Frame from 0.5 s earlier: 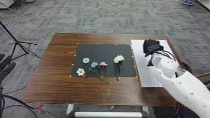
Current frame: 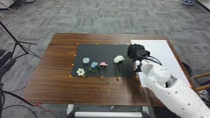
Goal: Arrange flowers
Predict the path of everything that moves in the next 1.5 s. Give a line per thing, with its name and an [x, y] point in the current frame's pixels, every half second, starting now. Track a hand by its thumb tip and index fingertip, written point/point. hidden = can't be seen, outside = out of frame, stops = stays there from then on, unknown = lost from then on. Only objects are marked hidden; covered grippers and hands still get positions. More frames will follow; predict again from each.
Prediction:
right hand: [135, 68]/[129, 57] [130, 74]/[124, 63] [132, 75]/[125, 64] [132, 70]/[125, 64]

